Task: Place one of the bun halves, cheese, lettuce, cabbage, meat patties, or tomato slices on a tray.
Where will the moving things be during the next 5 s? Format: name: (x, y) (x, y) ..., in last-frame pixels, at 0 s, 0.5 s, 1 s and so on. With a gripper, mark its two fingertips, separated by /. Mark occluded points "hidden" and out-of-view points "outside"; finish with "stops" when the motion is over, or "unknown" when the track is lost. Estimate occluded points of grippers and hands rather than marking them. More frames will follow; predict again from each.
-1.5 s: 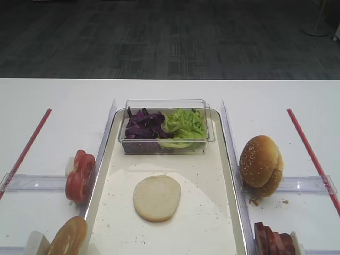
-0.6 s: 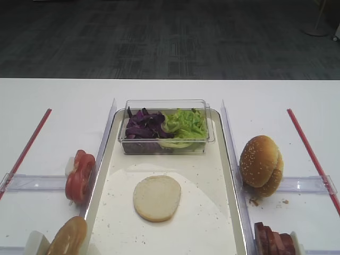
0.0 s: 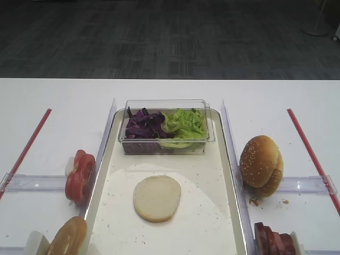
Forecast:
black robot gripper: outside outside outside outside outside outside (295, 123)/(324, 116) (251, 122)/(283, 116) (208, 122)/(243, 115) (176, 126)/(212, 119) (172, 131)/(204, 125)

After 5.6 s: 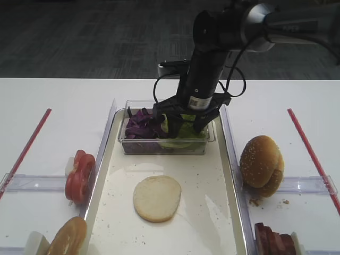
green lettuce leaf: (181, 123) (180, 125) (181, 124) (183, 121) (181, 111) (178, 99) (186, 107) (214, 132) (219, 147) (185, 162) (165, 183)
black robot gripper: (173, 138)/(197, 133) (182, 137)/(193, 134) (186, 132)/(189, 131) (184, 121)/(187, 120) (181, 109)/(185, 108) (179, 96)/(182, 95) (188, 104)/(192, 103) (216, 128)/(220, 127) (220, 142)/(225, 141) (185, 161)/(189, 160) (163, 181)/(167, 179)

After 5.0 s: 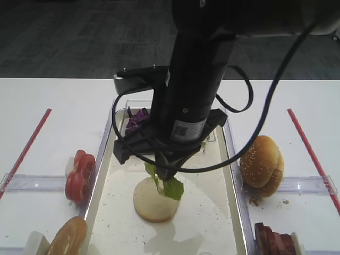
green lettuce leaf: (165, 183) (160, 191) (157, 192) (154, 193) (155, 193) (158, 199) (160, 202) stops
black robot gripper: (163, 181)/(167, 179) (158, 189)/(162, 188) (157, 190)/(161, 189) (156, 189)/(159, 188) (154, 187)/(159, 185) (153, 187)/(162, 182) (145, 189)/(170, 176) (137, 193)/(176, 172) (135, 186)/(176, 164) (137, 162)/(178, 141) (142, 134)/(184, 113)

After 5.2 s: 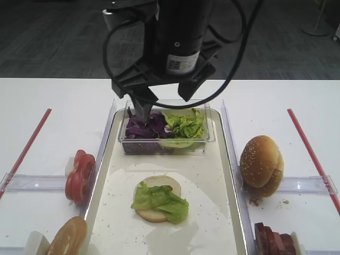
black robot gripper: (143, 122)/(186, 101) (224, 85)/(264, 77) (285, 68)/(327, 67) (303, 66)/(339, 66) (322, 79)/(339, 79) outside outside outside outside outside outside

